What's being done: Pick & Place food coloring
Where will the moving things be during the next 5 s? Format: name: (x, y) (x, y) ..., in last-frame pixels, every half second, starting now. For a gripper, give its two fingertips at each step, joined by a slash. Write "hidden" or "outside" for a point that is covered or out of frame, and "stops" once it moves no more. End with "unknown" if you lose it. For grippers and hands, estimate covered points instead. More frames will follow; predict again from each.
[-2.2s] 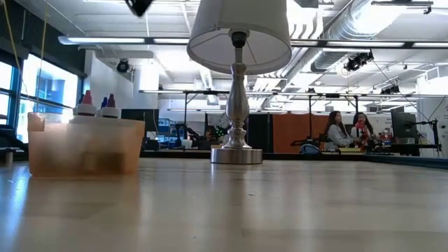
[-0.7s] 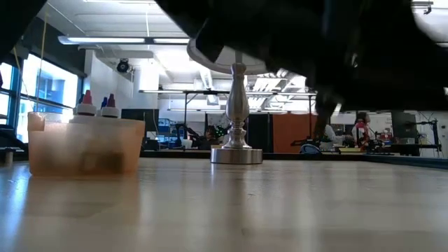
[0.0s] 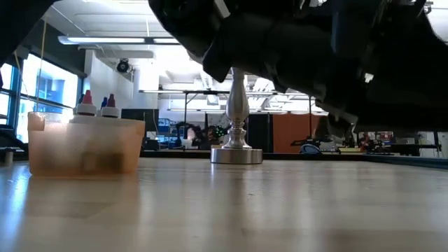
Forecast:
small dark food coloring jar with white lid: hidden hidden hidden hidden (446, 178) (314, 109) (191, 53) (106, 54) (82, 112) (70, 138) (67, 157)
translucent orange bin of bottles: (86, 146) (86, 146) (86, 146) (86, 146) (86, 146) (86, 146) (86, 146) (86, 146) (86, 146) (86, 145) (69, 144)
robot's left gripper: outside outside outside outside (447, 150)/outside (354, 112)/(358, 107) (196, 49)/(195, 44) (113, 26)/(110, 23) (100, 104)/(99, 103) (86, 117)/(84, 114) (79, 146)/(78, 145)
robot's right gripper: outside outside outside outside outside outside outside outside/(348, 5) outside stops

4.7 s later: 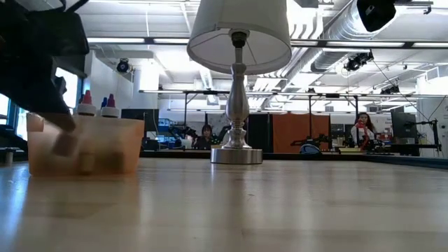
small dark food coloring jar with white lid: (65, 143) (67, 161) stops
translucent orange bin of bottles: (85, 145) (63, 144) stops
robot's left gripper: (77, 129)/(75, 127) (79, 148)/(79, 147) (85, 146)/(81, 145) (98, 65)/(93, 61) (99, 20)/(95, 17) (82, 22)/(80, 14) (92, 33)/(81, 21) (104, 49)/(93, 41) (112, 58)/(103, 51) stops
robot's right gripper: outside outside outside outside outside outside outside outside outside outside/(392, 10) (385, 13)/(371, 22)

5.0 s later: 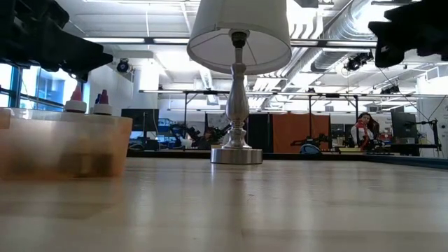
robot's right gripper: (385, 13)/(371, 22) (372, 36)/(361, 44) (371, 52)/(360, 59) stops

